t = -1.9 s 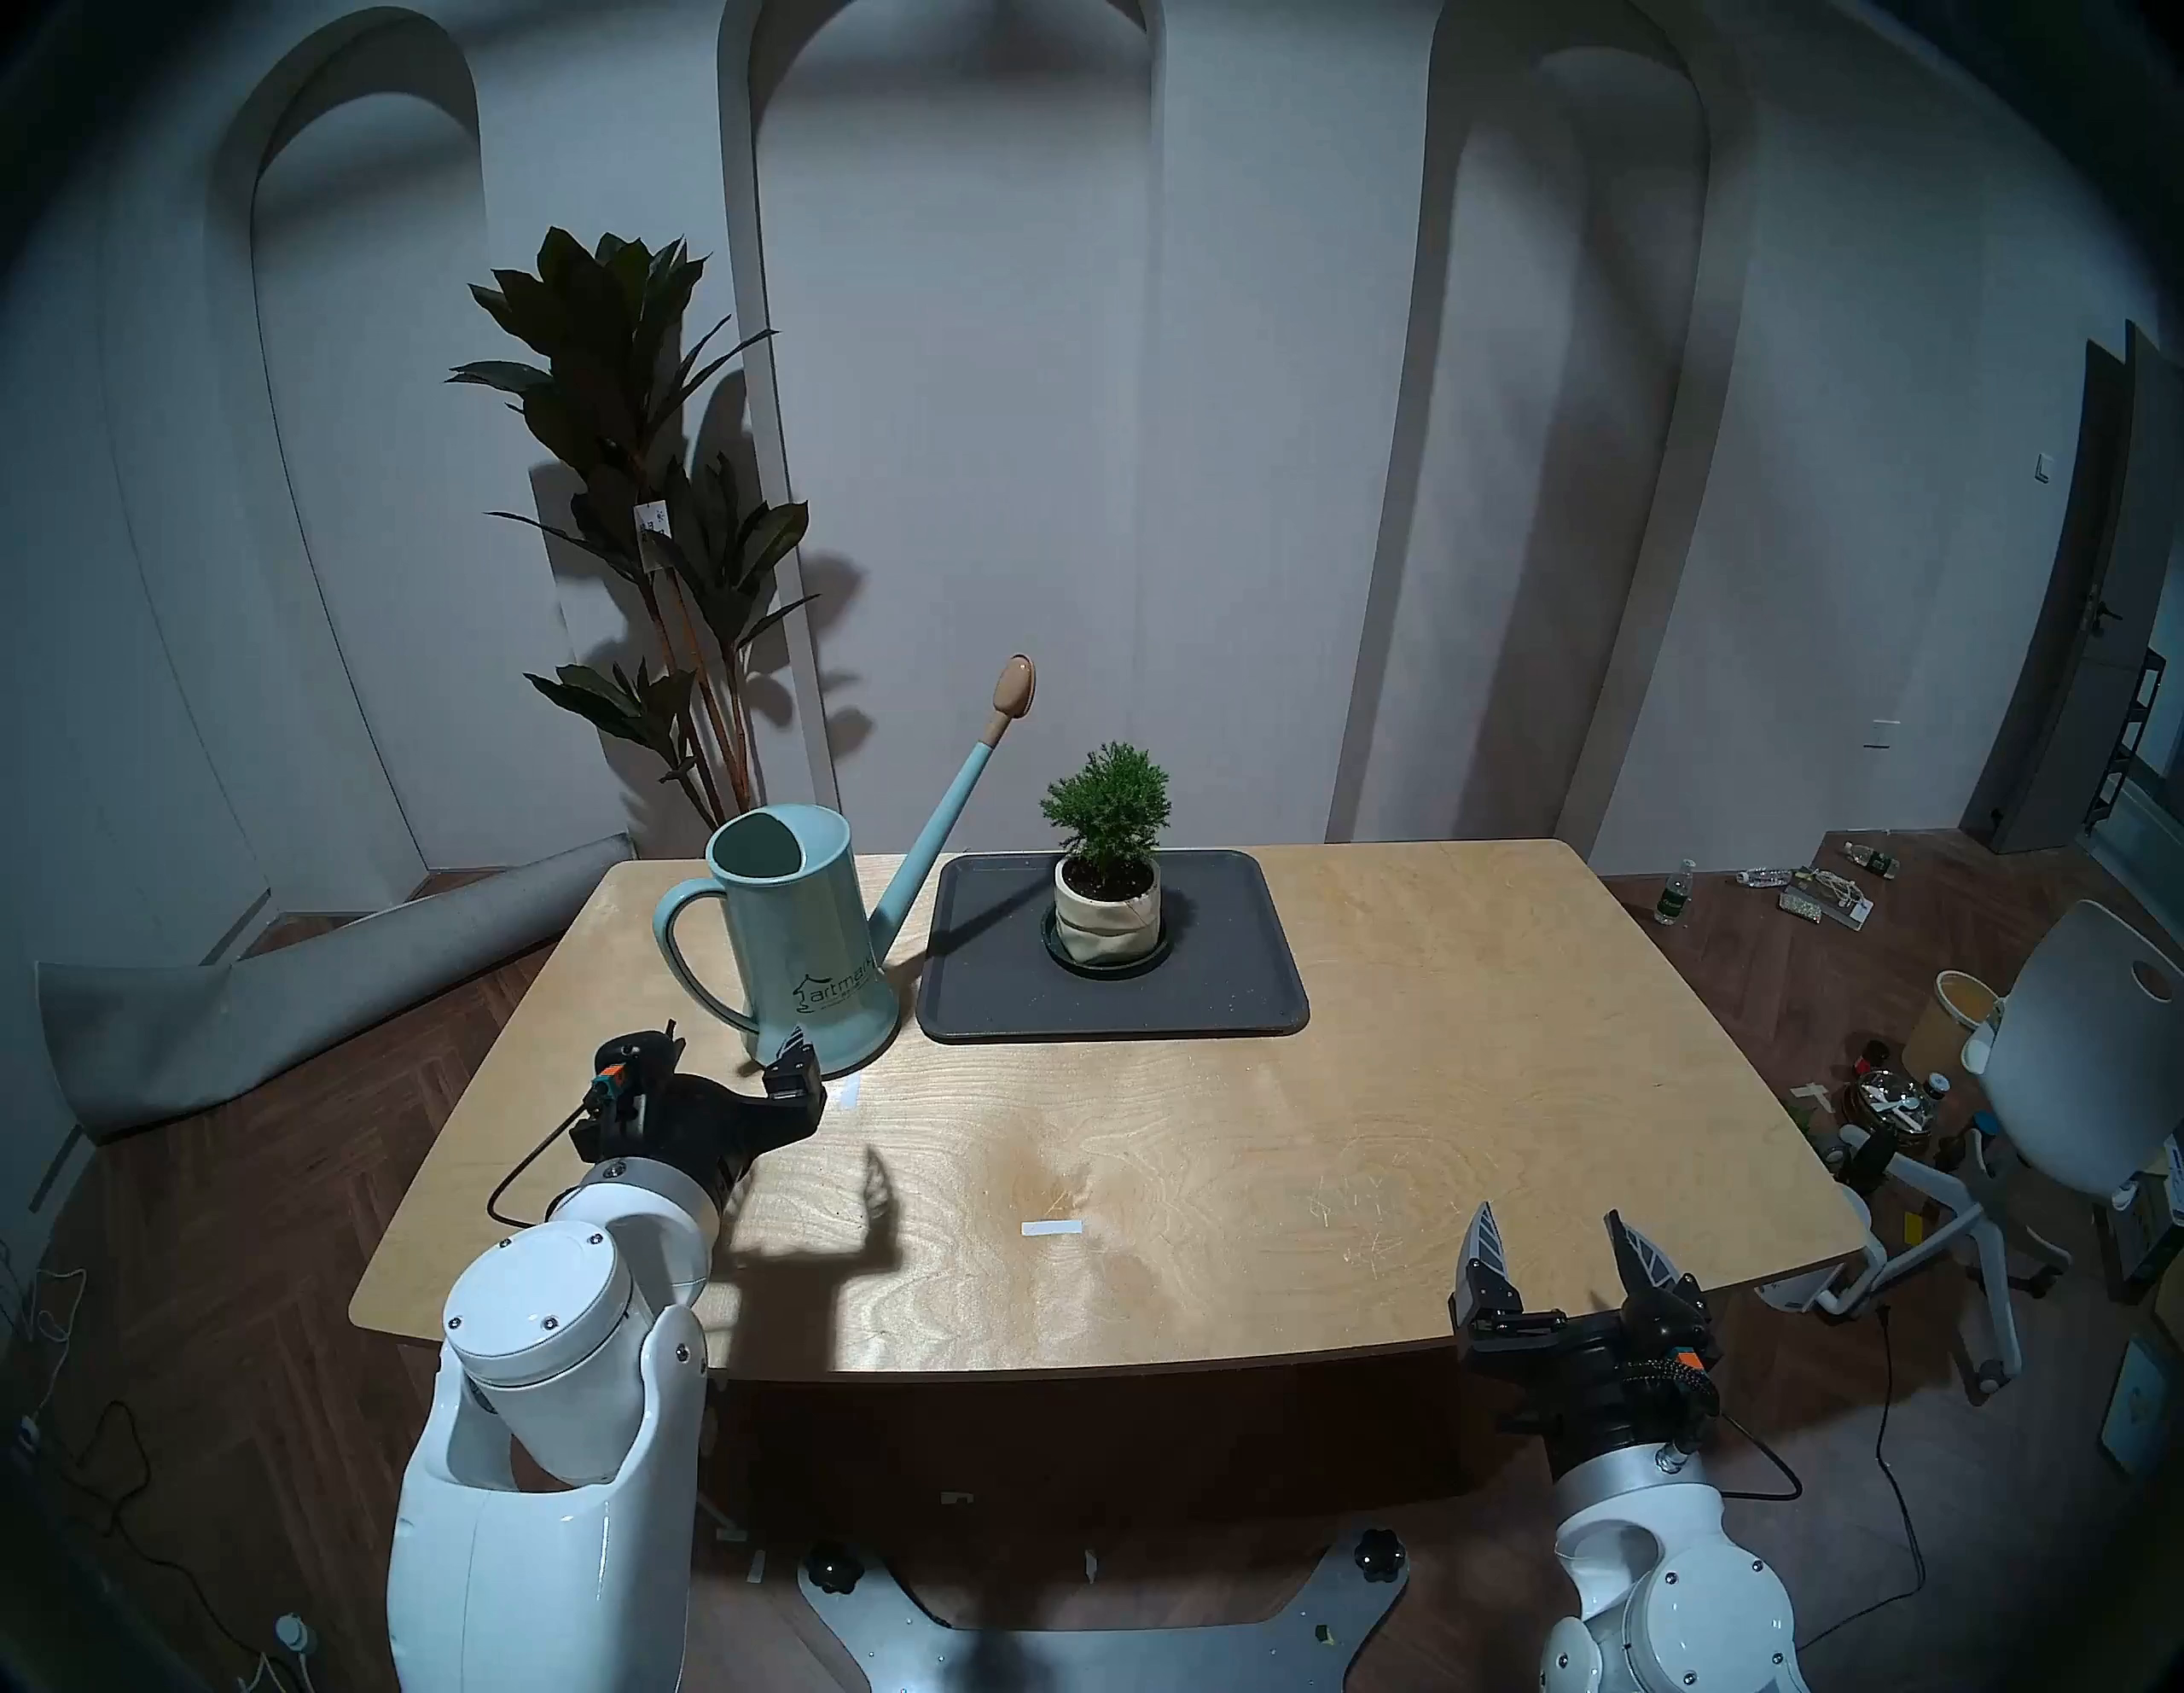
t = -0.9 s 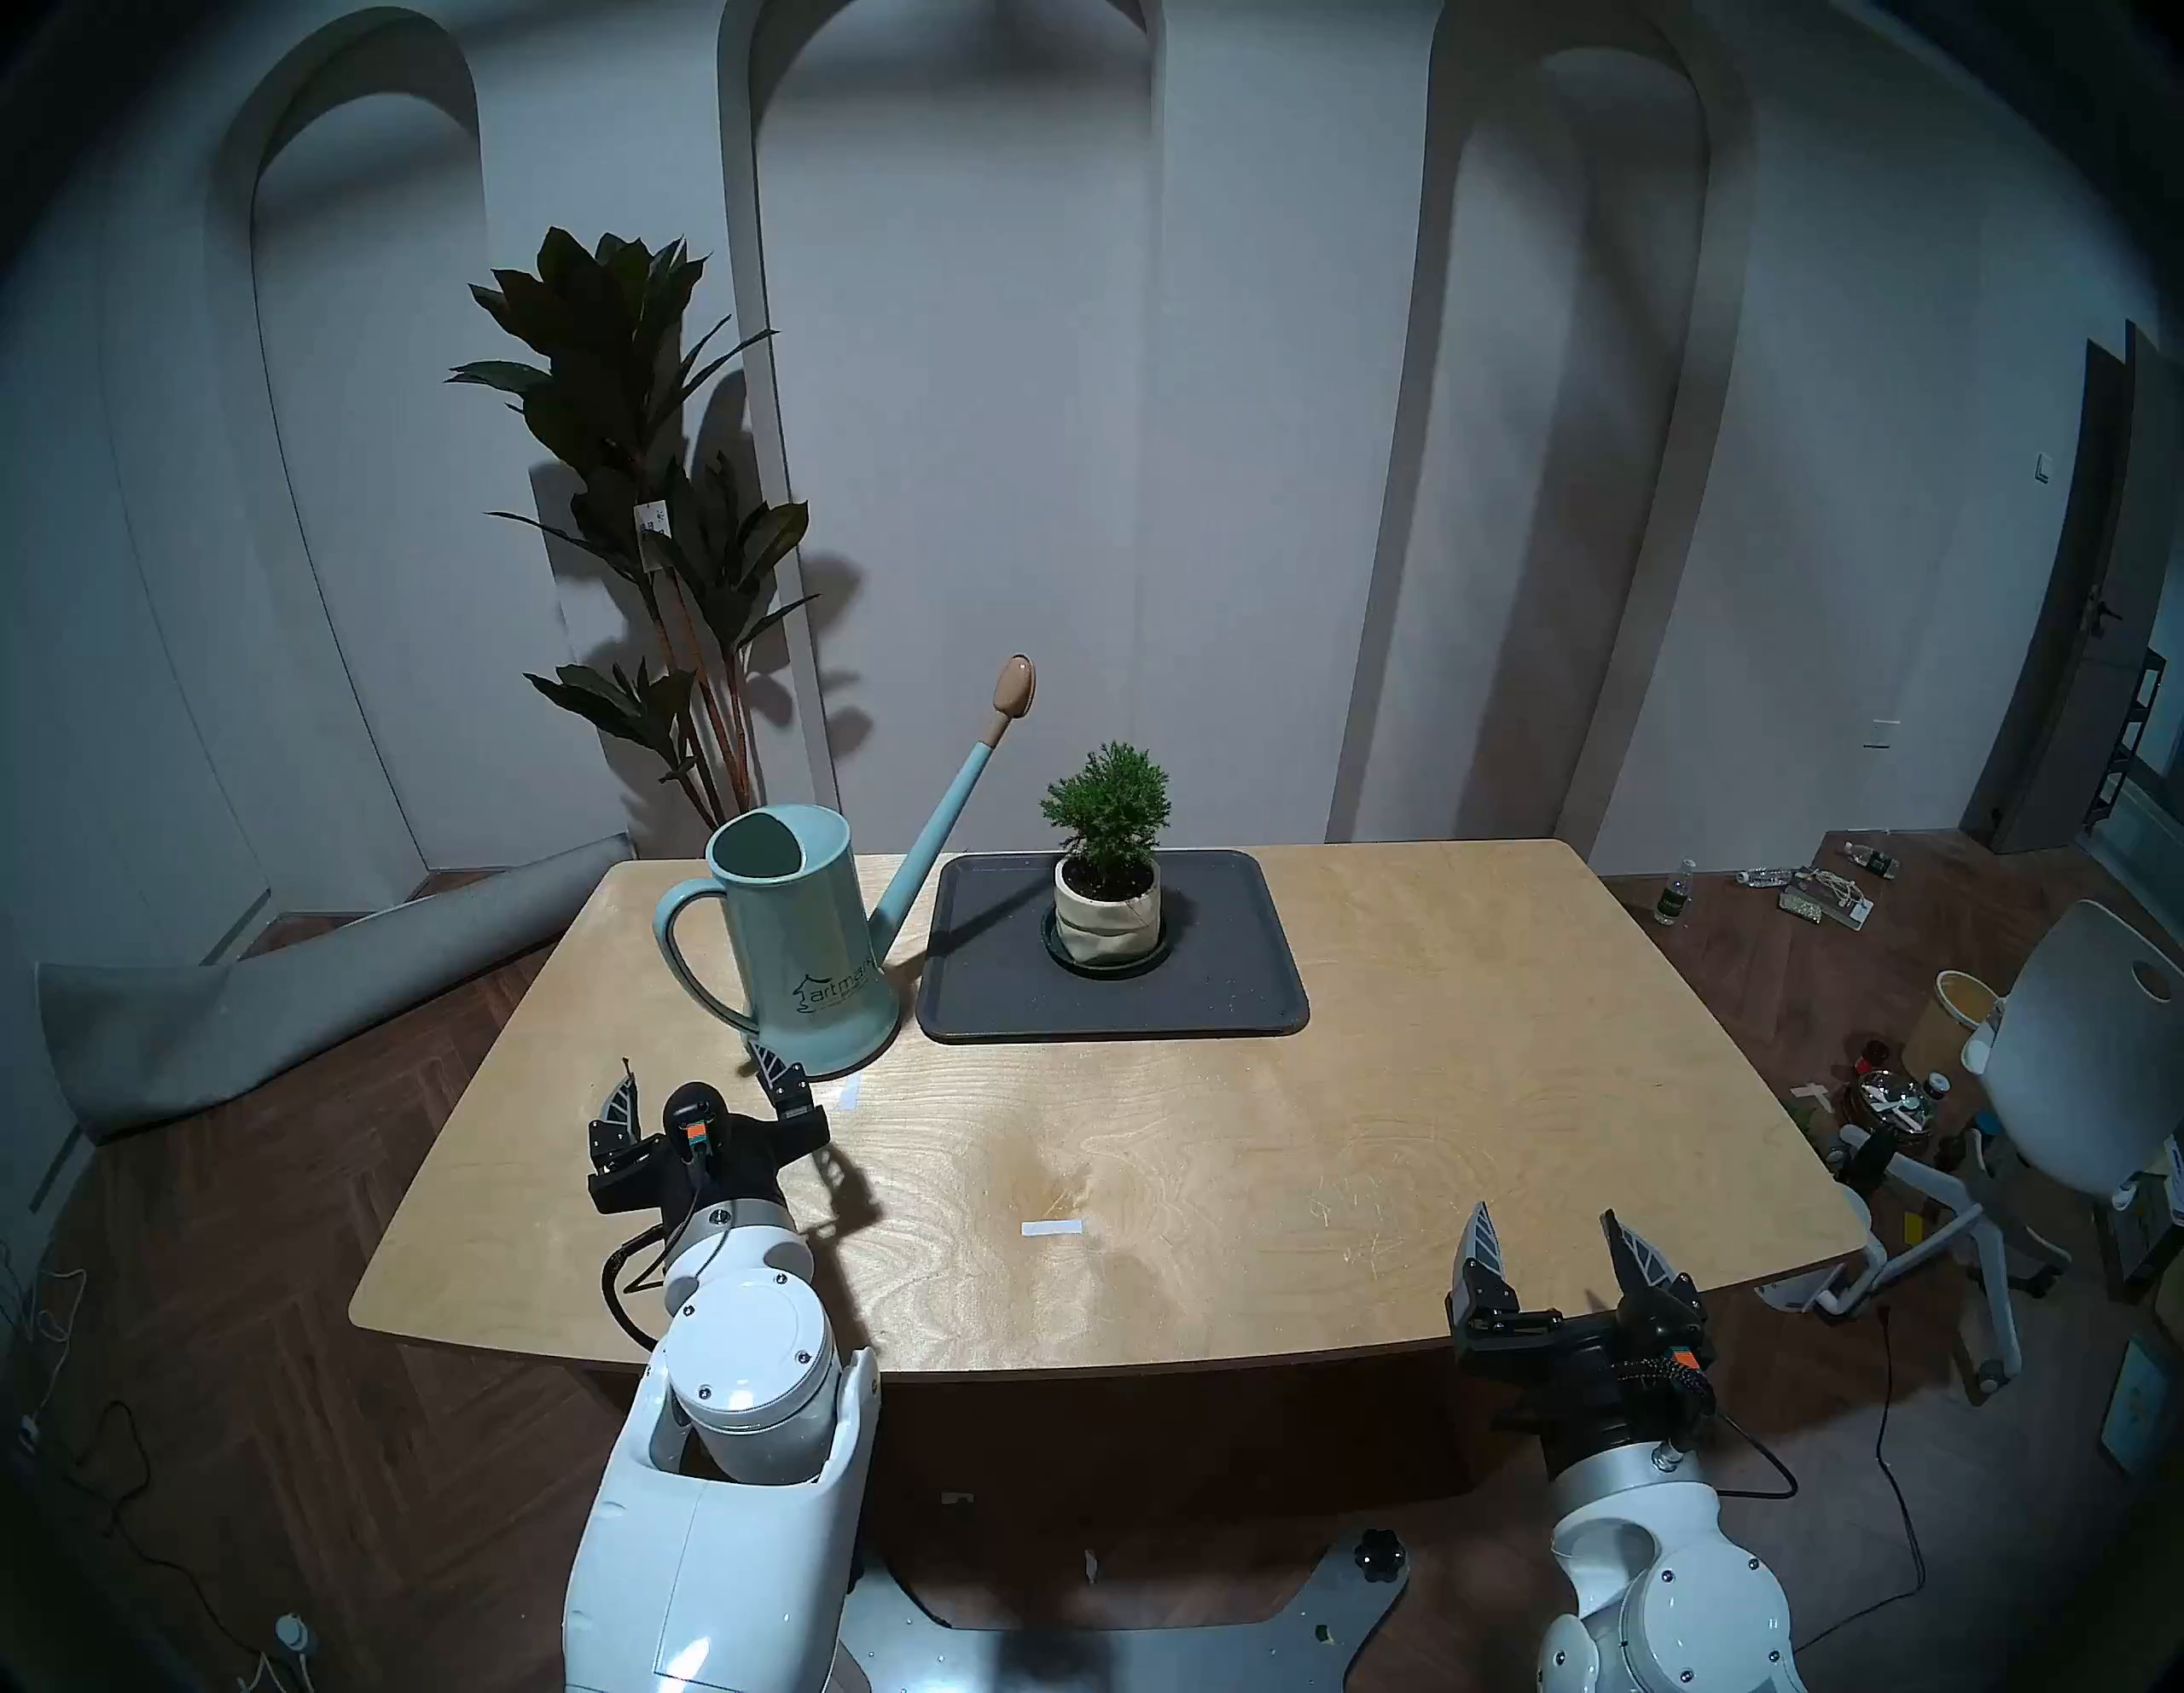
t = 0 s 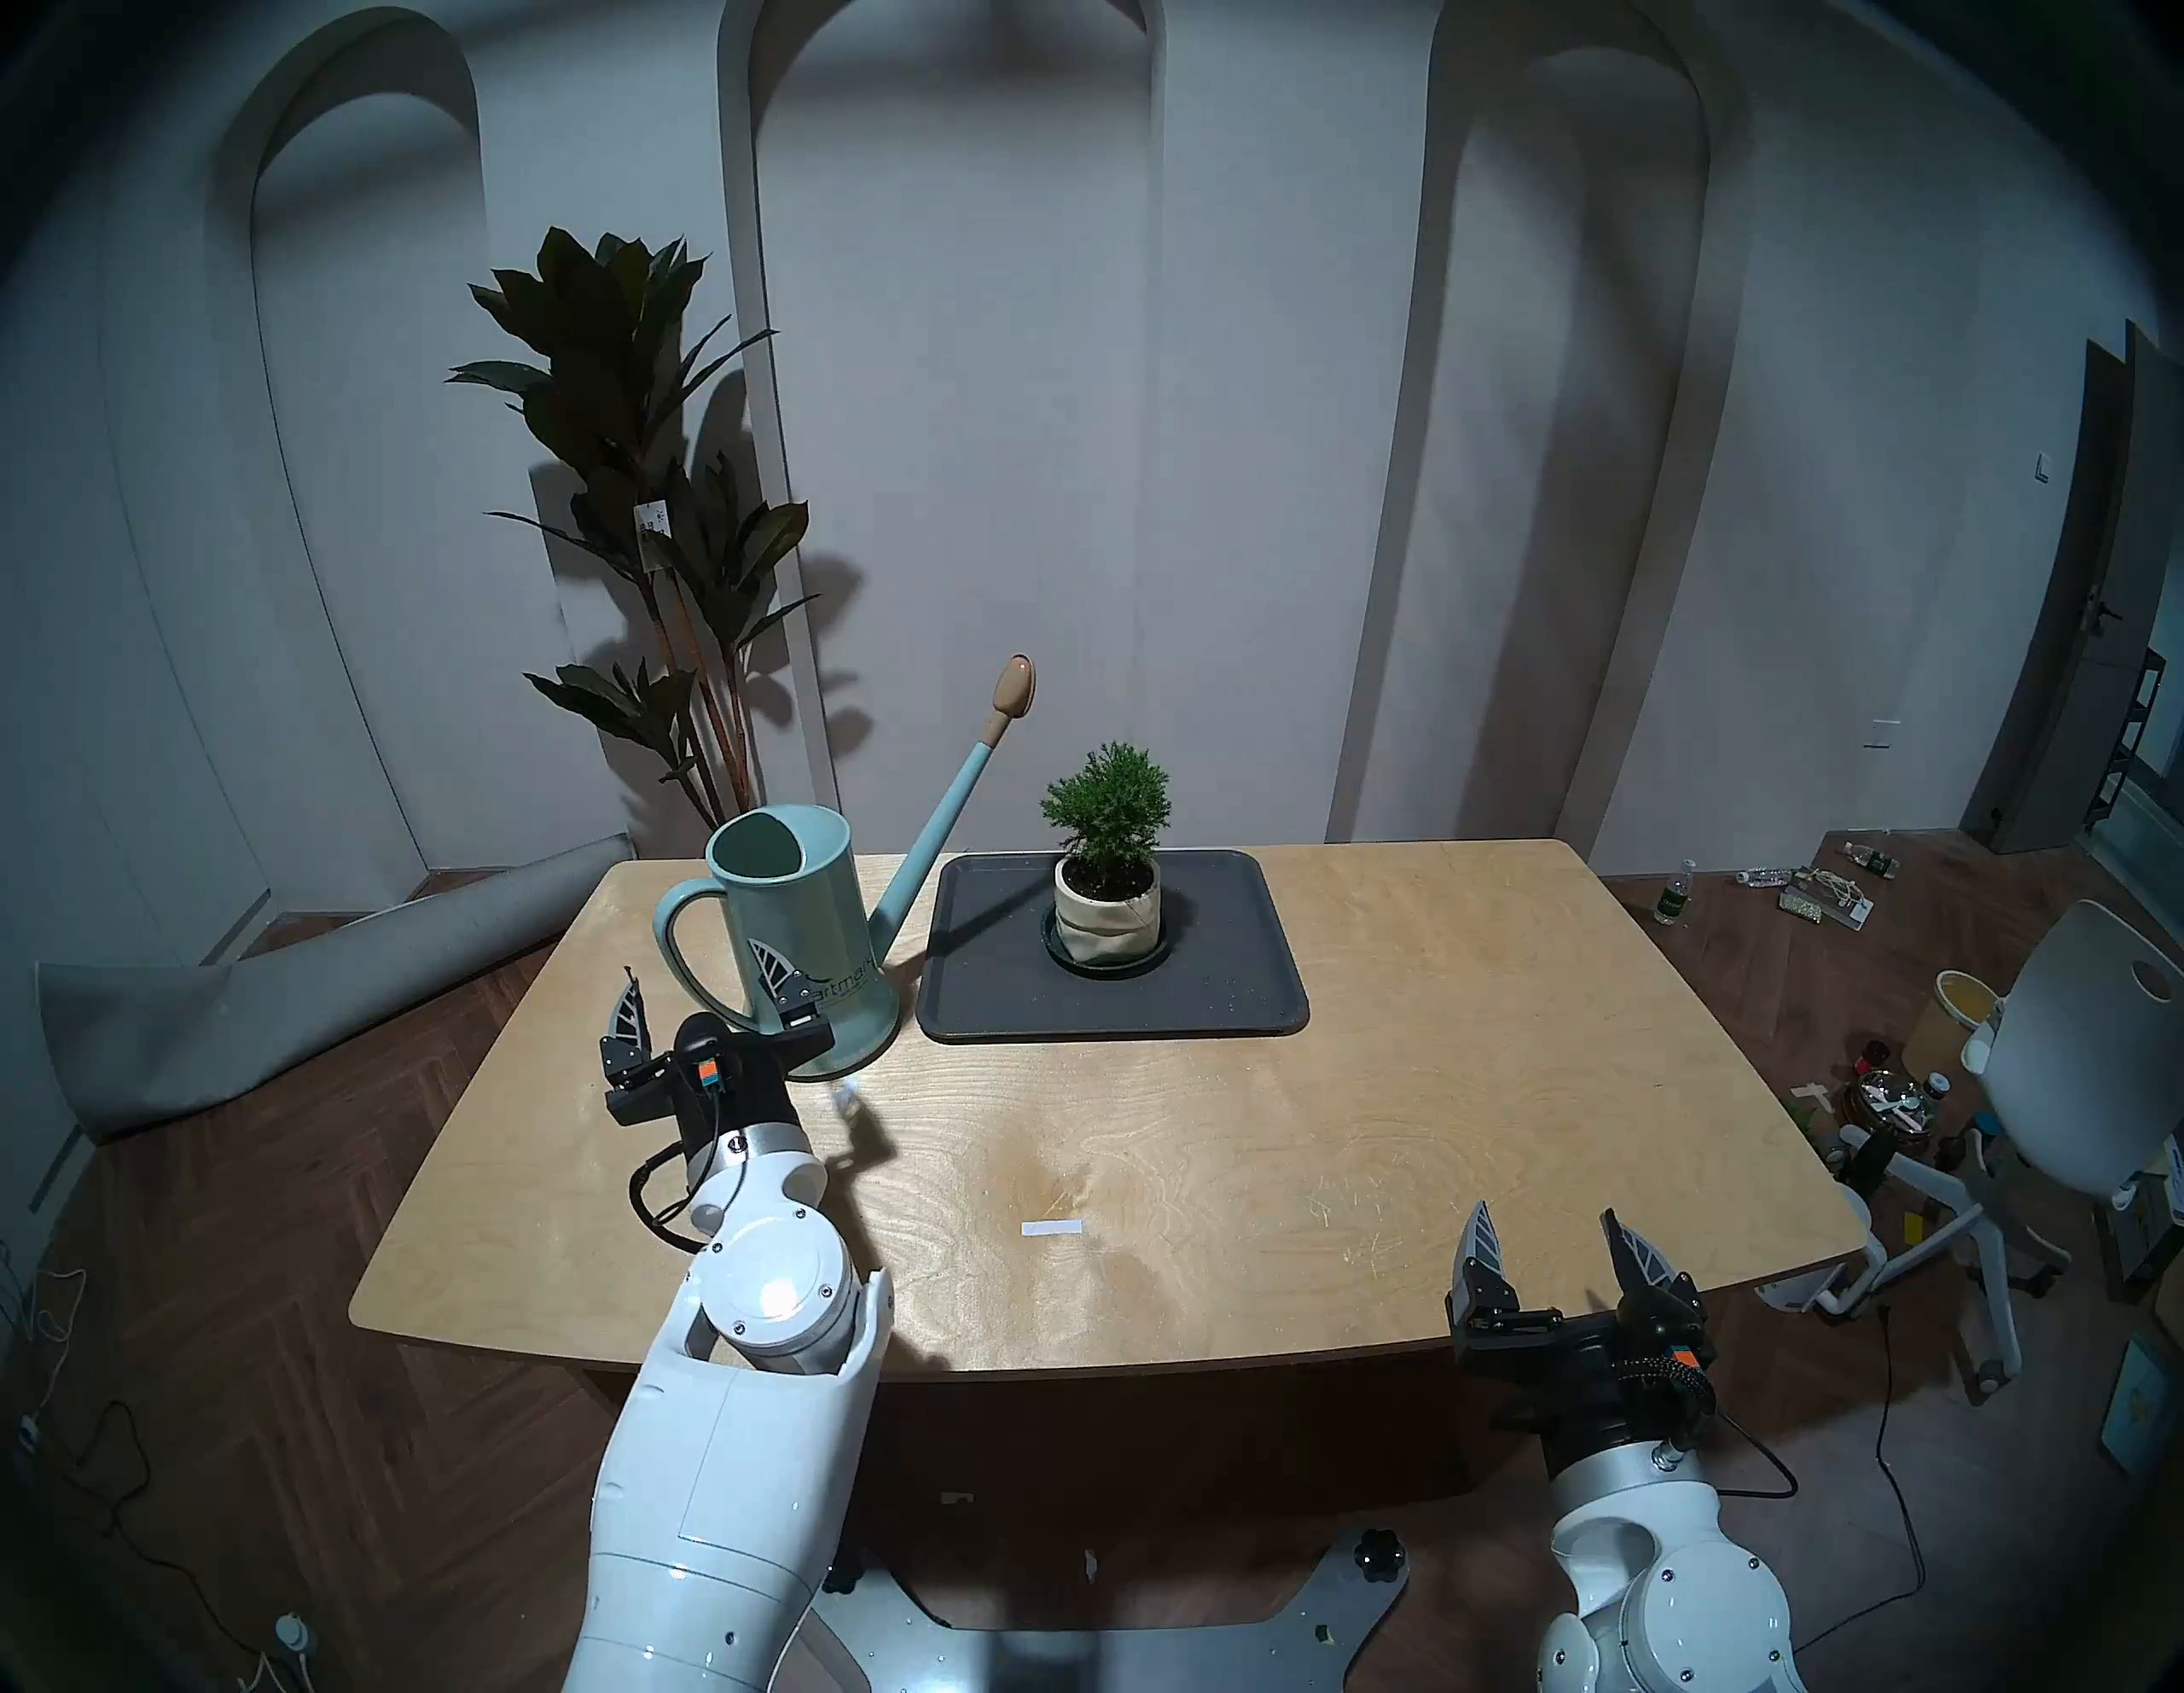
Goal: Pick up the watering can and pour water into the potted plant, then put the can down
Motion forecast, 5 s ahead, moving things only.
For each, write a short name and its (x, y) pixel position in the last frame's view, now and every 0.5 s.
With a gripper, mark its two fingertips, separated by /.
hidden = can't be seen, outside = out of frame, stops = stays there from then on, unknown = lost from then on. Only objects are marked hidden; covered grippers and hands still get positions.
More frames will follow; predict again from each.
light blue watering can: (812, 928) (820, 919) (822, 913) (822, 911) (822, 911) (822, 911) (805, 911) (788, 911) (771, 911) (777, 903) (783, 894)
robot's left gripper: (630, 982)/(737, 946) (619, 931)/(723, 903) (615, 913)/(715, 885) (626, 966)/(721, 944) (615, 950)/(708, 929) (598, 914)/(690, 894) (596, 891)/(685, 870) (615, 866)/(631, 860) (597, 868)/(614, 862) (617, 848)/(634, 841) (620, 820)/(637, 812)

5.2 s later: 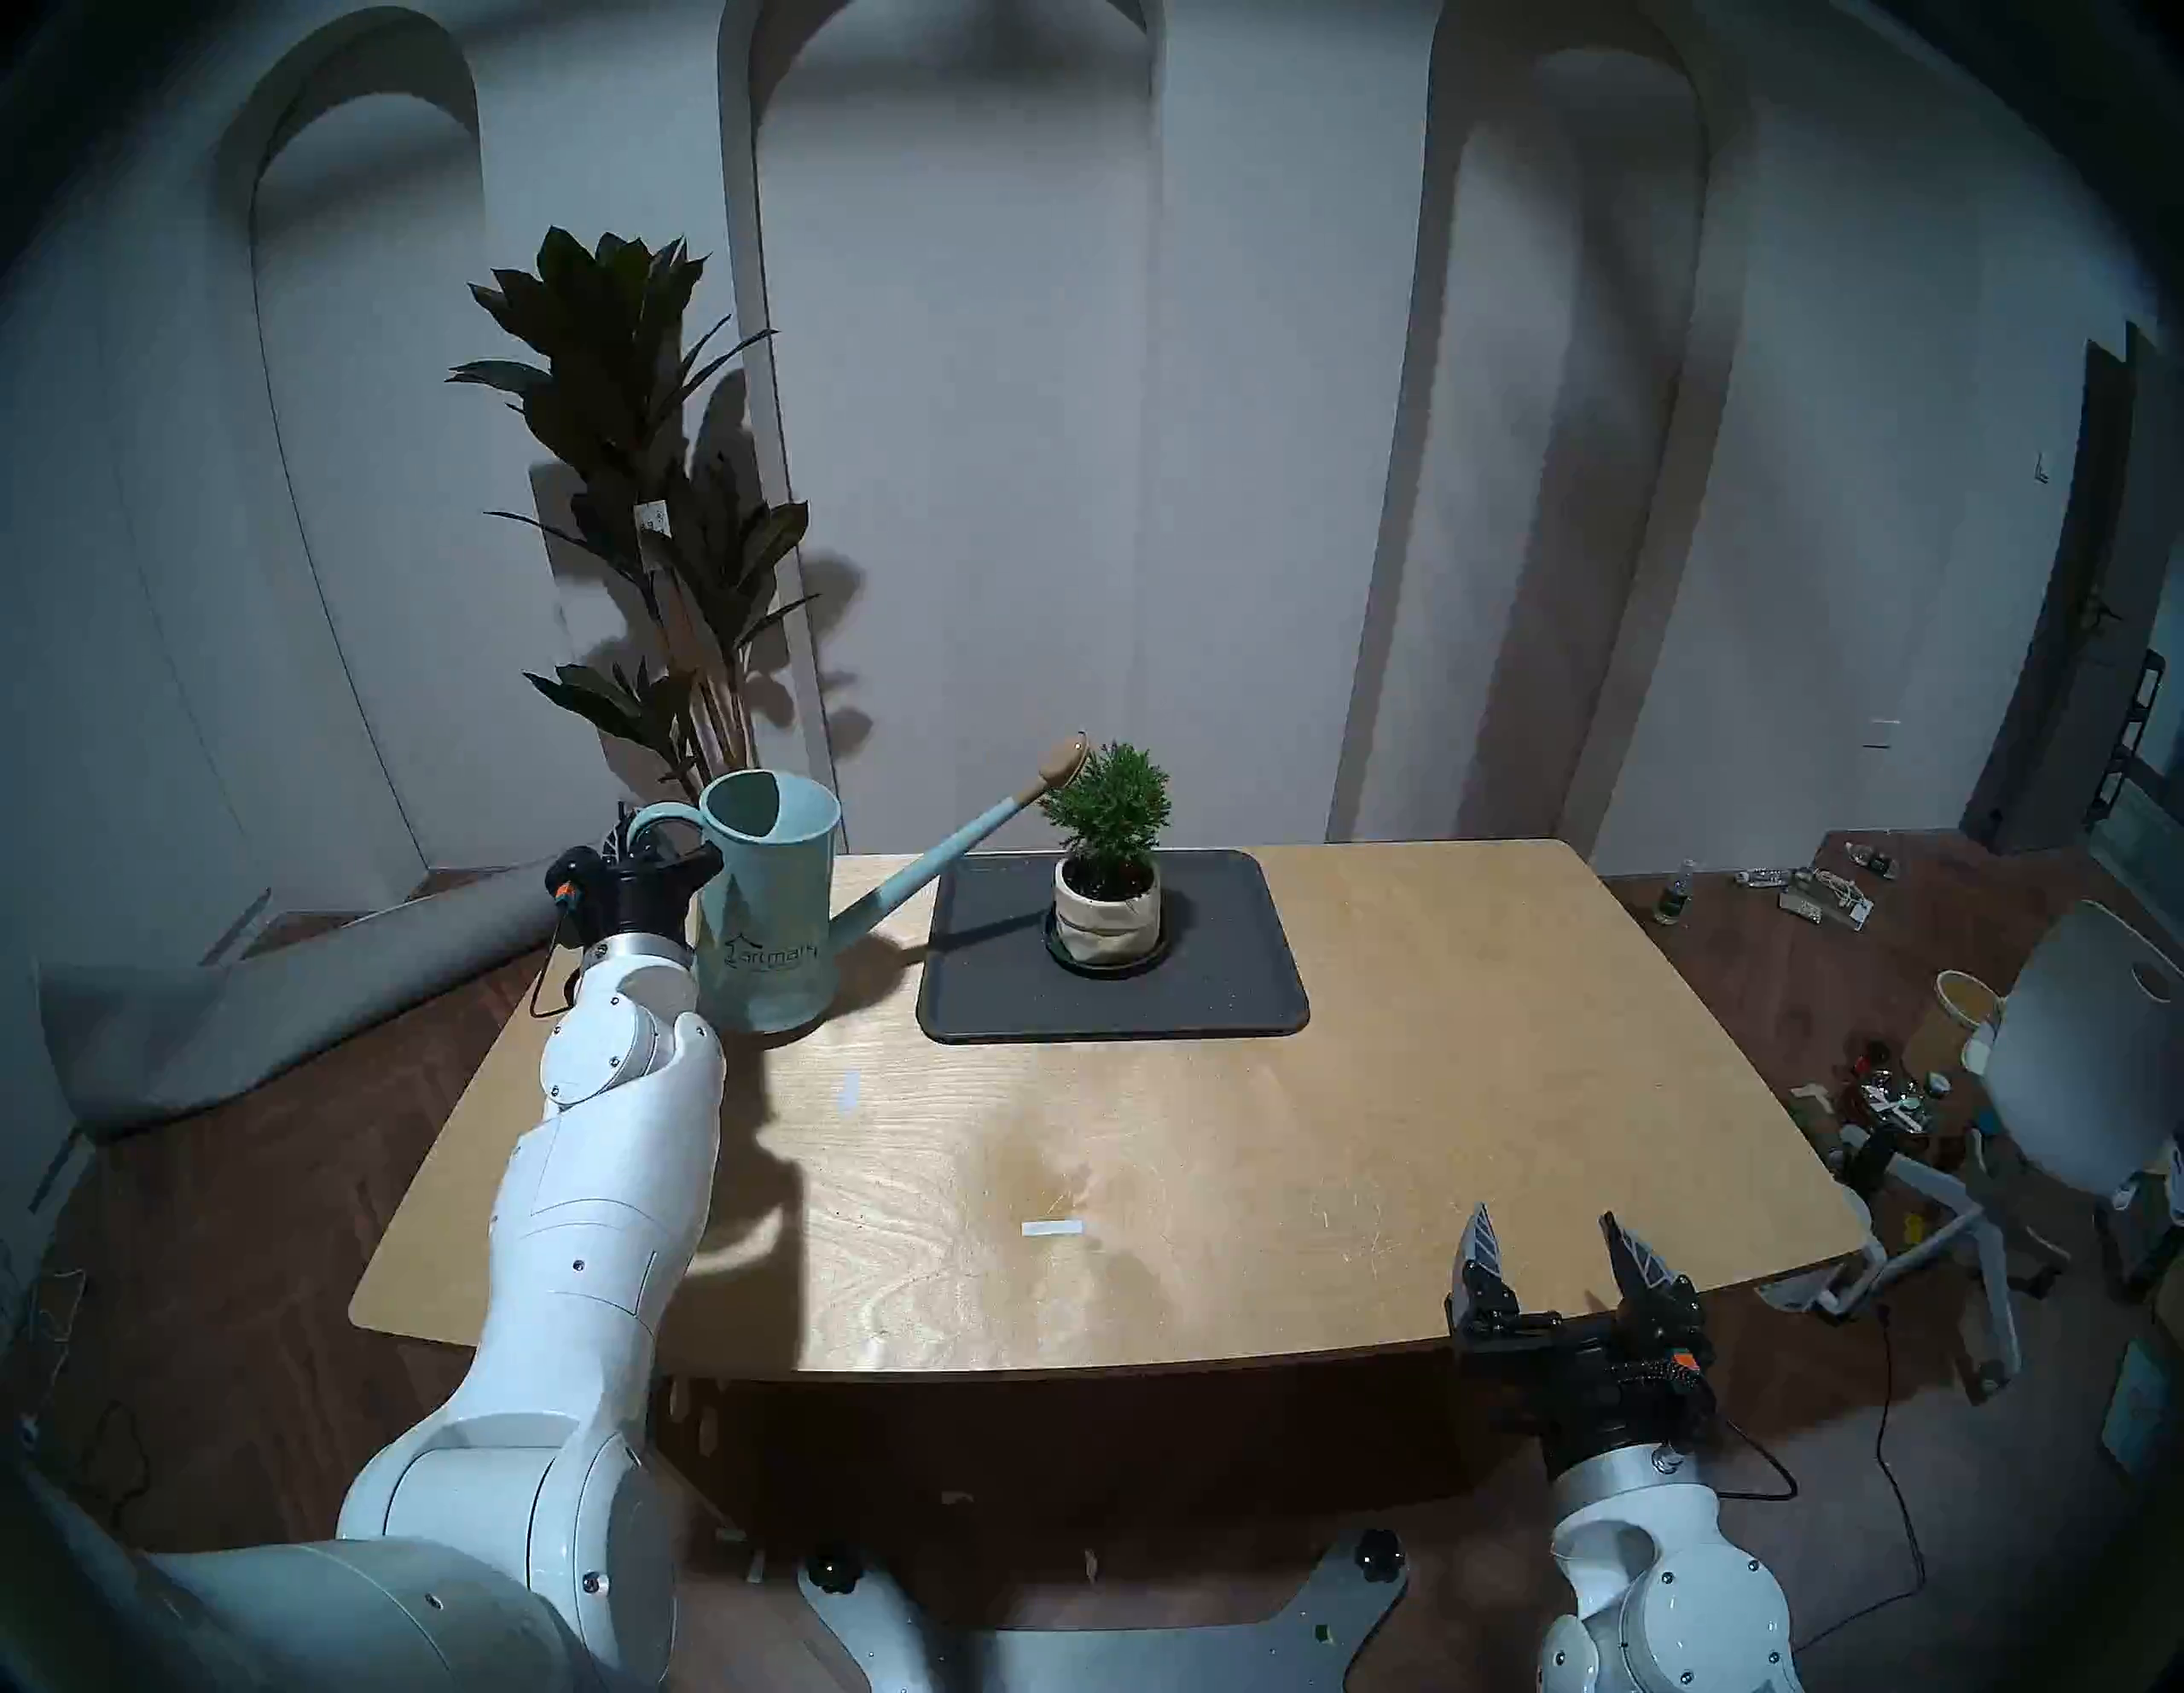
light blue watering can: (785, 891) (768, 875) (753, 830) (747, 769) (734, 730) (739, 725) (751, 717) (749, 703) (752, 692) (754, 683) (739, 667)
robot's left gripper: (611, 816)/(628, 808) (590, 805)/(604, 796) (572, 745)/(586, 736) (574, 662)/(589, 655) (547, 602)/(564, 596) (569, 584)/(586, 582) (616, 571)/(630, 571) (625, 539)/(639, 540) (642, 524)/(657, 527) (649, 507)/(663, 511) (631, 496)/(644, 500)

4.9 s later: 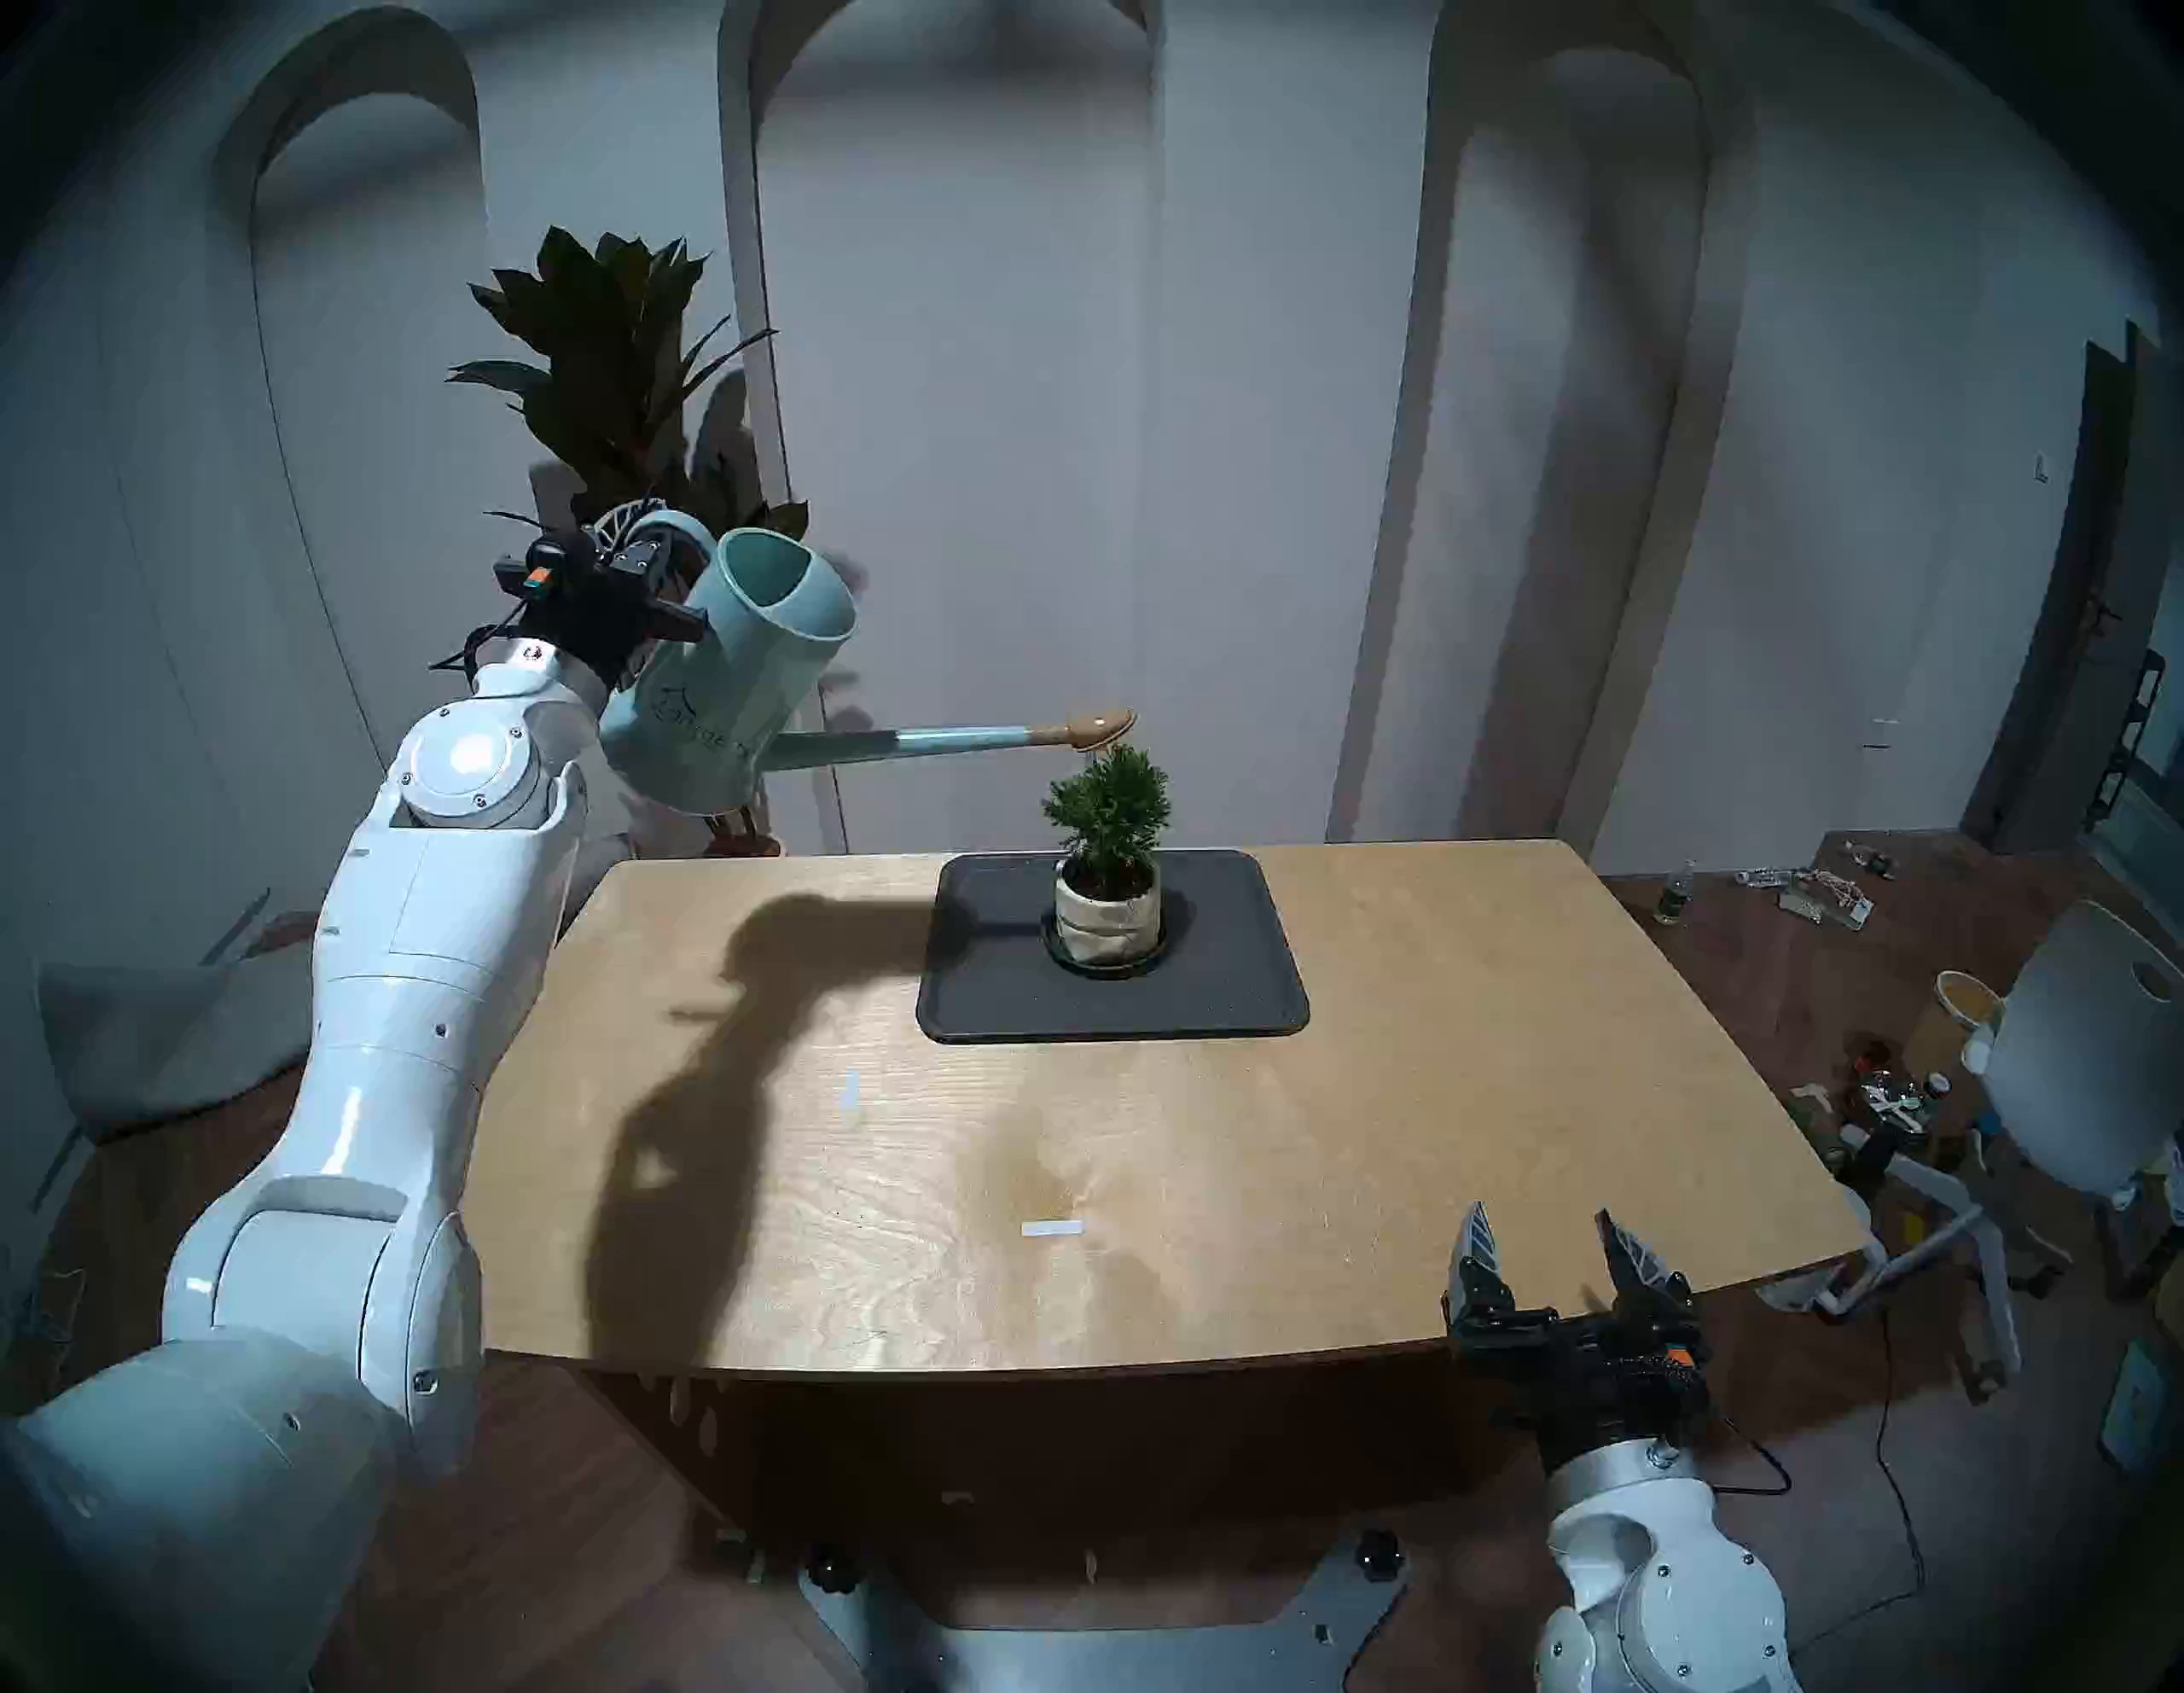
light blue watering can: (741, 669) (735, 660) (749, 649) (765, 635) (768, 624) (760, 620) (759, 613) (764, 610) (761, 624) (759, 637) (763, 661)
robot's left gripper: (634, 496)/(647, 499) (627, 488)/(640, 492) (636, 471)/(648, 475) (665, 459)/(678, 462) (671, 444)/(684, 448) (672, 431)/(684, 436) (678, 418)/(689, 424) (687, 414)/(698, 420) (701, 432)/(711, 438) (689, 447)/(699, 452) (673, 477)/(682, 482)

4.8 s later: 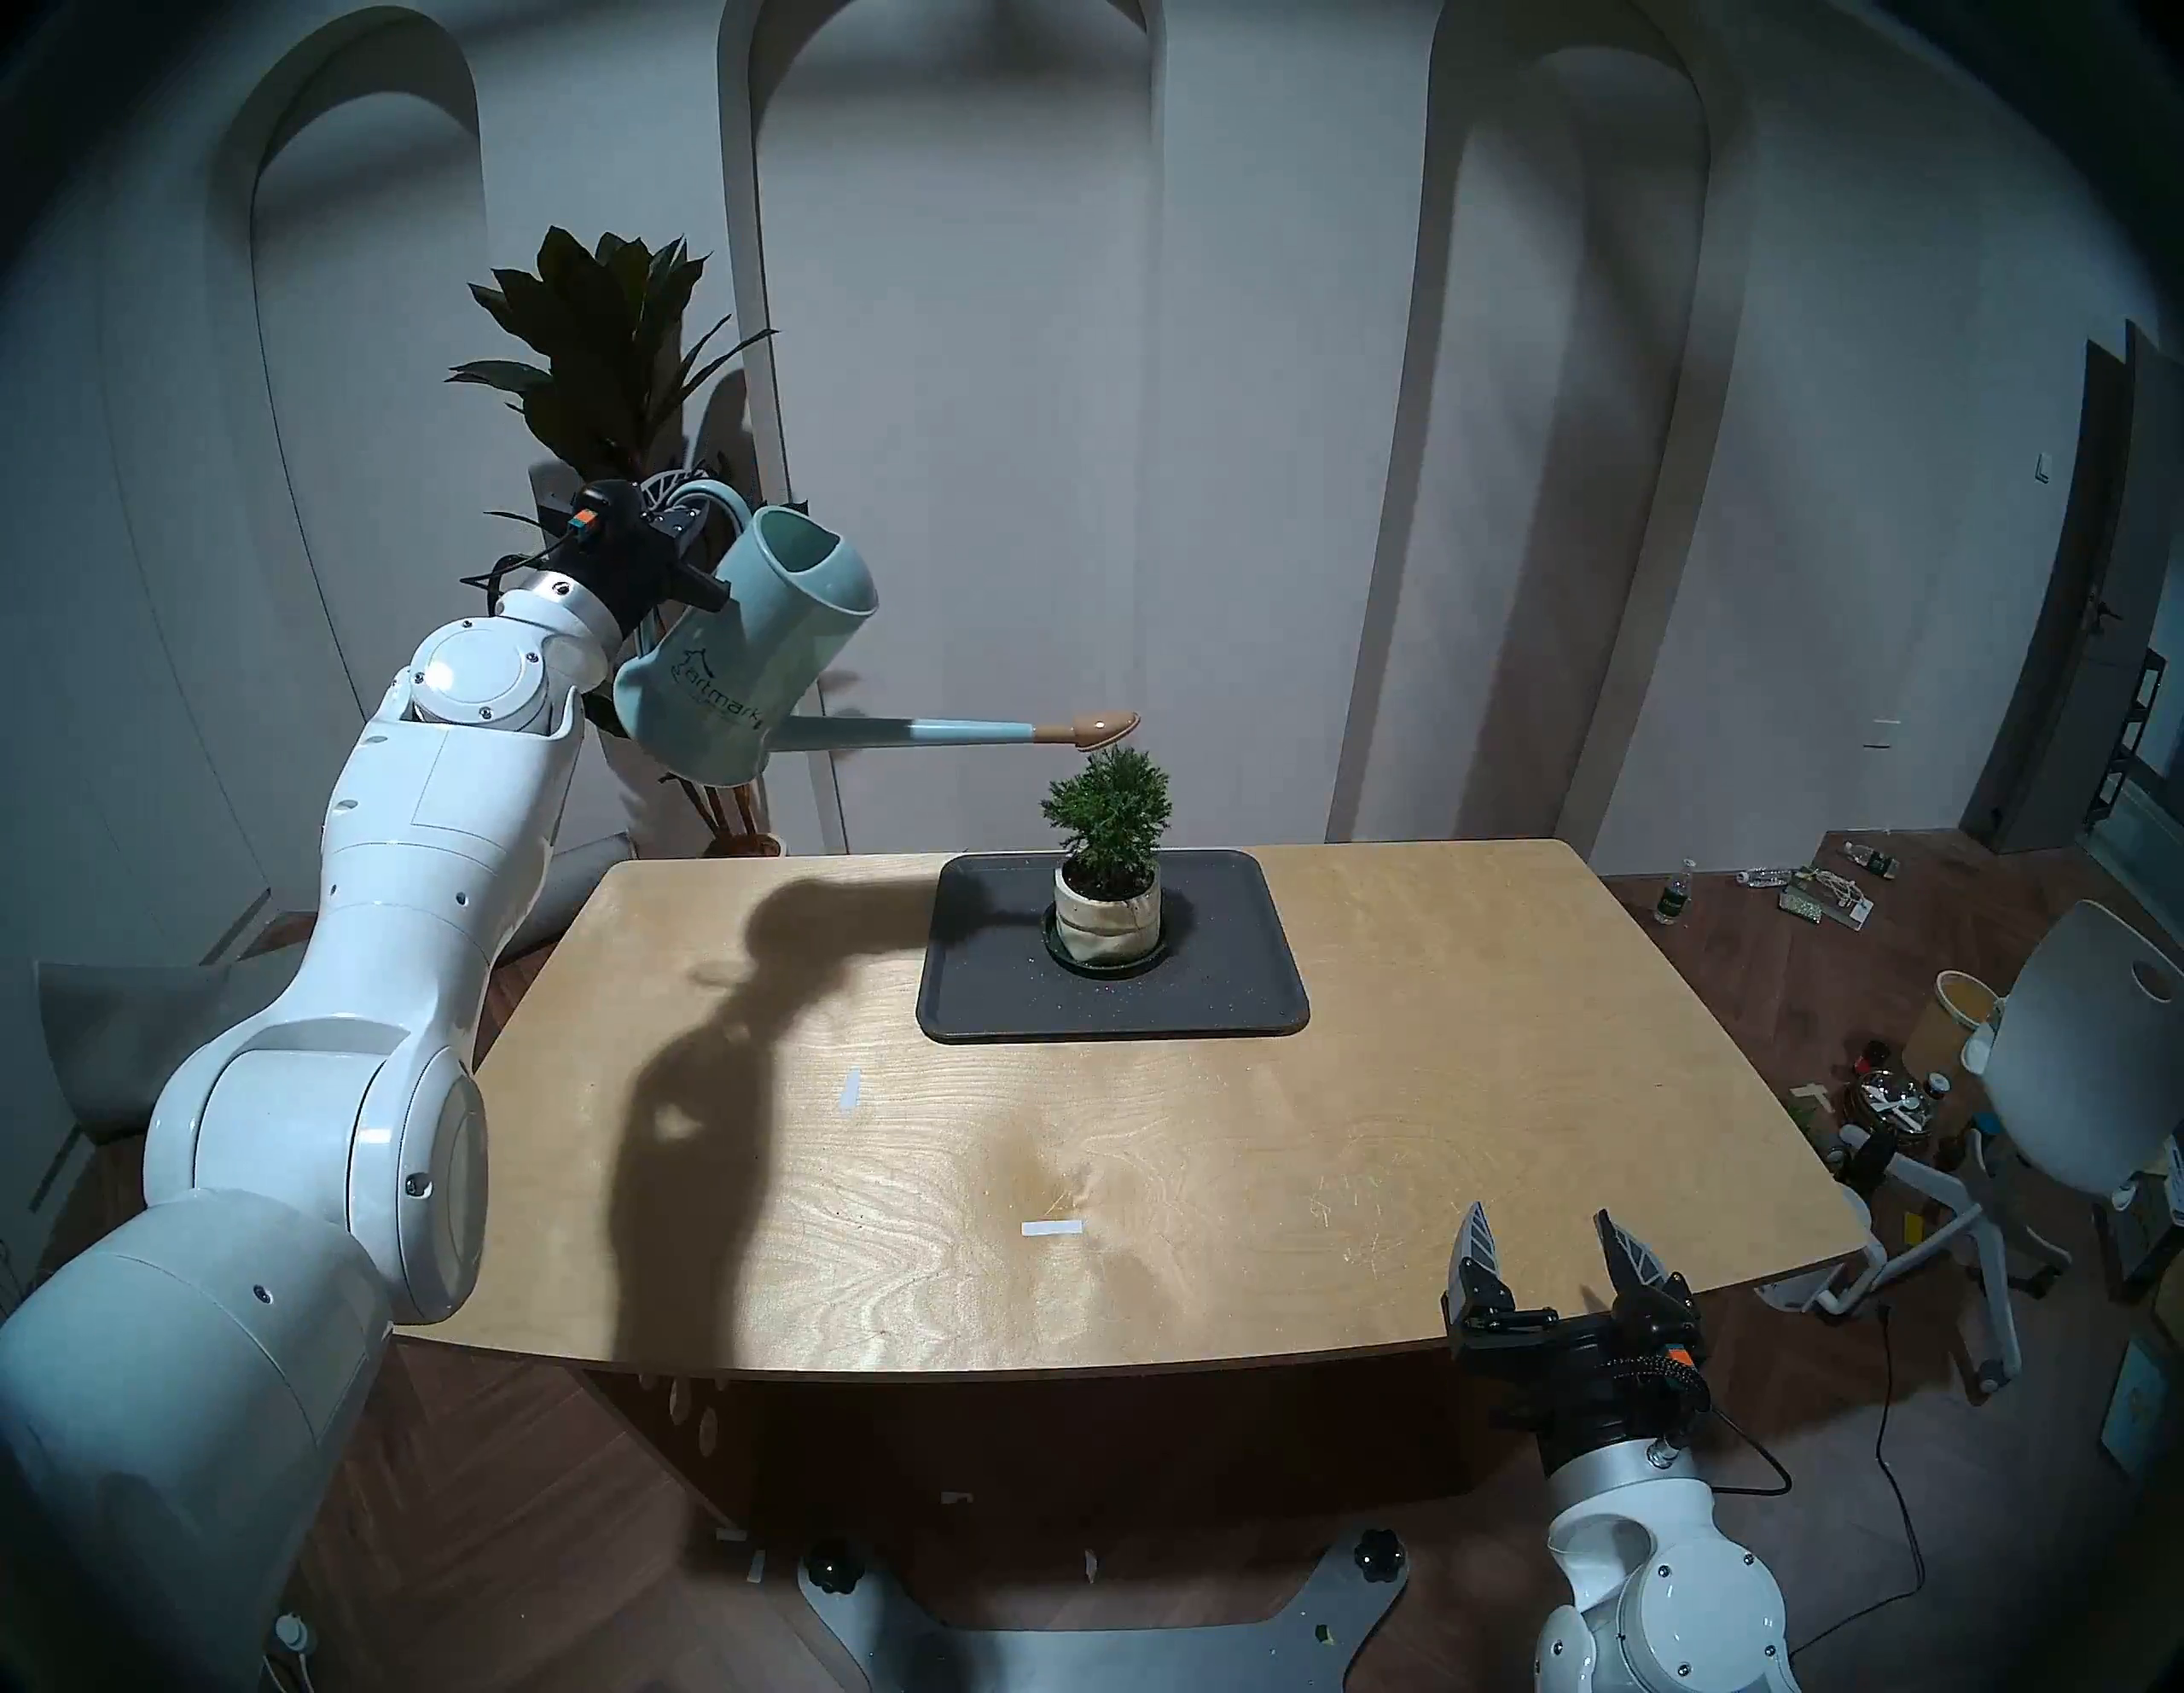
light blue watering can: (758, 645) (770, 685) (782, 726) (801, 794) (800, 872) (793, 895) stops
robot's left gripper: (681, 469)/(691, 474) (645, 479)/(654, 481) (642, 577)/(650, 575) (671, 682)/(678, 680) (660, 767)/(666, 764) (646, 824)/(653, 821) (629, 839)/(636, 836) (619, 839)/(626, 837) (609, 838)/(671, 823) (617, 852)/(661, 860) (593, 898)/(647, 927)

